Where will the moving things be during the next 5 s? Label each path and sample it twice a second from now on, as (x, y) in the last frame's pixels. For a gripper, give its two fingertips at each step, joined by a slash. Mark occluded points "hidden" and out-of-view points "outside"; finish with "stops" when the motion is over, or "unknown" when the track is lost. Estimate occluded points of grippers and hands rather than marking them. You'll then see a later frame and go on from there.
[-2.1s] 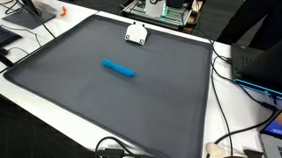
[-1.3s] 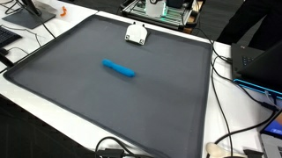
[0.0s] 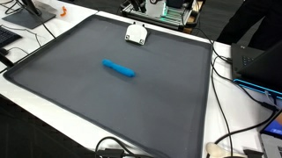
white dough scraper: (136, 34) (136, 34) (136, 34) (136, 34) (136, 34) (136, 34) (136, 34) (135, 34) (134, 32) (136, 24) (143, 13)
gripper: (138, 11)/(144, 13) (143, 14)/(146, 17) (143, 19)/(143, 24) (142, 23)/(141, 28) (141, 26)/(139, 31) (140, 28)/(139, 32) (140, 30)/(139, 33) (139, 31)/(139, 32) (138, 31)/(138, 31) (140, 21)/(140, 22) (147, 9)/(147, 9)

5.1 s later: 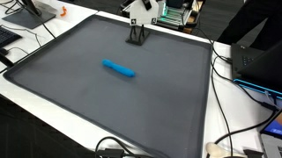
white dough scraper: (144, 12) (146, 19) (146, 26) (142, 31) (135, 42) (130, 54) (128, 62) (127, 66) (127, 68) stops
gripper: (148, 9)/(148, 9) (152, 17)/(152, 17) (150, 20)/(151, 21) (148, 24)/(149, 24) (136, 35)/(137, 35) (133, 46)/(134, 47) (131, 54)/(132, 55) (129, 58)/(130, 59) (129, 60)/(130, 60) stops

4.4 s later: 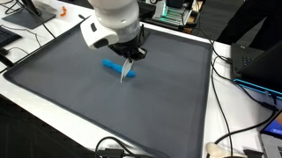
white dough scraper: (127, 68) (127, 69) (128, 70) (128, 70) (128, 70) (129, 68) (129, 64) (127, 63) (126, 63) (126, 64) (122, 62)
gripper: (129, 60)/(130, 61) (130, 61)/(131, 61) (130, 62)/(131, 62) (129, 63)/(130, 63) (130, 62)/(131, 63) (131, 60)/(131, 60) (131, 56)/(131, 56) (128, 53)/(129, 53) (127, 53)/(128, 53) stops

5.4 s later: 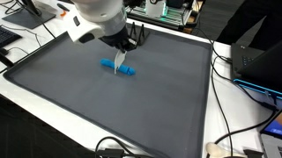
white dough scraper: (119, 60) (119, 62) (118, 64) (118, 65) (119, 65) (120, 65) (121, 64) (123, 62) (123, 59) (121, 56) (117, 52)
gripper: (122, 51)/(123, 51) (120, 52)/(121, 53) (121, 55)/(122, 55) (121, 57)/(121, 57) (122, 57)/(122, 57) (122, 57)/(123, 57) (123, 57)/(124, 57) (125, 54)/(126, 54) (125, 52)/(126, 52) (124, 48)/(124, 48) (120, 42)/(120, 43)

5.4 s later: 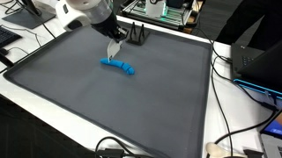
white dough scraper: (114, 49) (113, 52) (113, 54) (113, 57) (114, 60) (114, 60) (115, 61) (116, 61) (117, 59) (118, 57) (117, 53)
gripper: (116, 41)/(117, 41) (115, 43)/(115, 44) (116, 46)/(117, 46) (117, 49)/(117, 49) (116, 51)/(117, 52) (117, 52)/(118, 53) (117, 53)/(118, 53) (118, 53)/(119, 53) (120, 52)/(120, 52) (120, 50)/(121, 50) (121, 45)/(121, 45)

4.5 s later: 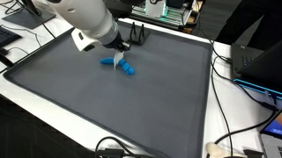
white dough scraper: (118, 57) (117, 53) (115, 49) (113, 46) (111, 50) (108, 54) (107, 56) (107, 58) (108, 59) stops
gripper: (120, 50)/(121, 50) (121, 45)/(121, 46) (119, 40)/(120, 40) (115, 37)/(115, 38) (112, 42)/(113, 42) (110, 45)/(111, 46) (109, 47)/(109, 47) (108, 49)/(109, 49) (109, 50)/(110, 50) stops

